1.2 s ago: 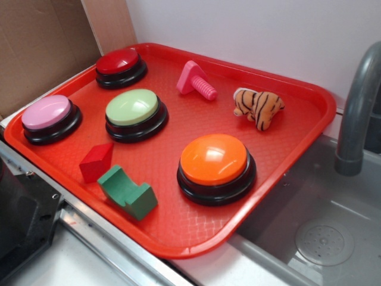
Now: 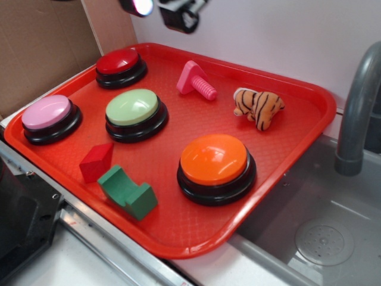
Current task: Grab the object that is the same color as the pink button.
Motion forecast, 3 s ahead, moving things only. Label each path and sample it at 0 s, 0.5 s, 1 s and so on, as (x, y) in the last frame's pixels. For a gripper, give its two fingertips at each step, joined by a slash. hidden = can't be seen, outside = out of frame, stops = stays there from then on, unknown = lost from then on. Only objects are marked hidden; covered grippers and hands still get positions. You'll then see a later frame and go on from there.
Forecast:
pink plastic toy bolt: (195, 81) (195, 81) (195, 81) (197, 81) (193, 77) (185, 53) (179, 32)
robot's right gripper: (149, 16)/(185, 27) (176, 41)/(208, 57) (175, 51)/(205, 68) (183, 77)/(208, 91) (184, 86)/(198, 93) (175, 75)/(187, 81) (159, 11)/(173, 17)

